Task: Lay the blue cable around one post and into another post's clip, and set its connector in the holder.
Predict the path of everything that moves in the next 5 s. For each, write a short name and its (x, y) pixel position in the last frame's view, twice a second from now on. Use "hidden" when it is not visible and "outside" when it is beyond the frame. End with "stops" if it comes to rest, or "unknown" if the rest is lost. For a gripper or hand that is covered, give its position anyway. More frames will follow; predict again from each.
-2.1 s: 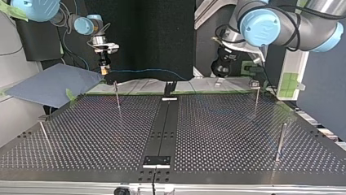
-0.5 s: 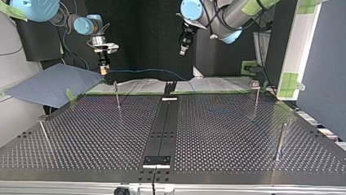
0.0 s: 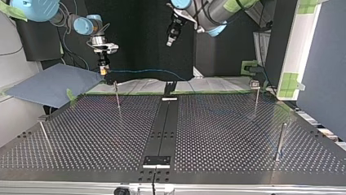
robot's left gripper: (170, 42) (163, 50) (162, 54) (158, 62) (154, 67) (155, 67) (153, 64) (154, 65) (153, 68) stops

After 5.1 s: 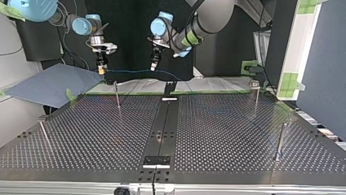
blue cable: (216, 111) (216, 111) (216, 111) (216, 111) (216, 111) (216, 111) (215, 112) (215, 112) (213, 112) (210, 111) (207, 111)
robot's left gripper: (153, 68) (154, 68) (153, 69) (155, 72) (156, 72) (155, 72) (154, 73) (155, 74) (151, 74) (145, 73) (138, 71)
robot's right gripper: (103, 71) (104, 71) (103, 71) (103, 71) (103, 71) (103, 71) (103, 71) (103, 71) (103, 71) (101, 70) (95, 71)

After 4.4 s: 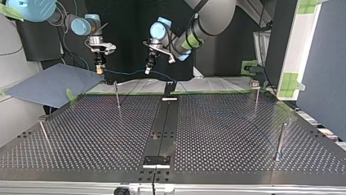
blue cable: (210, 112) (207, 111) (204, 110) (201, 109) (199, 106) (198, 108) (197, 110) (198, 111) (198, 112) stops
robot's left gripper: (147, 73) (139, 73) (132, 71) (128, 70) (126, 69) (121, 74) (124, 78) (126, 80) (126, 81) (128, 84) (129, 84)
robot's right gripper: (102, 70) (96, 71) (90, 72) (85, 74) (80, 74) (77, 74) (77, 77) (77, 80) (78, 82) (79, 84) (79, 86)

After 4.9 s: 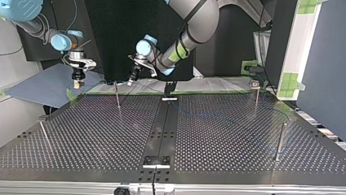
robot's left gripper: (129, 84) (130, 85) (130, 86) (131, 86) (133, 85) (132, 85) (133, 83) (132, 79) (128, 78) stops

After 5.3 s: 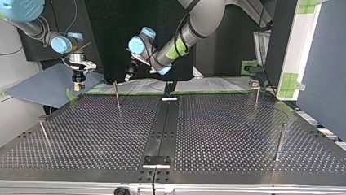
robot's left gripper: (127, 78) (128, 78) (127, 79) (130, 85) (131, 88) (137, 89) (143, 92) (155, 89) (165, 85) (172, 77) (180, 66)

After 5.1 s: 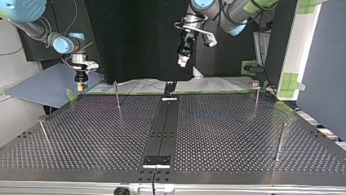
blue cable: (197, 114) (197, 114) (196, 114) (193, 115) (189, 114) (188, 114) (188, 114) (187, 113) (184, 110) stops
robot's left gripper: (181, 64) (188, 53) (195, 40) (196, 38) stops
robot's right gripper: (82, 88) (81, 87) (77, 87) (71, 91) (64, 98) (66, 100) (69, 98) (66, 99) (57, 104) stops

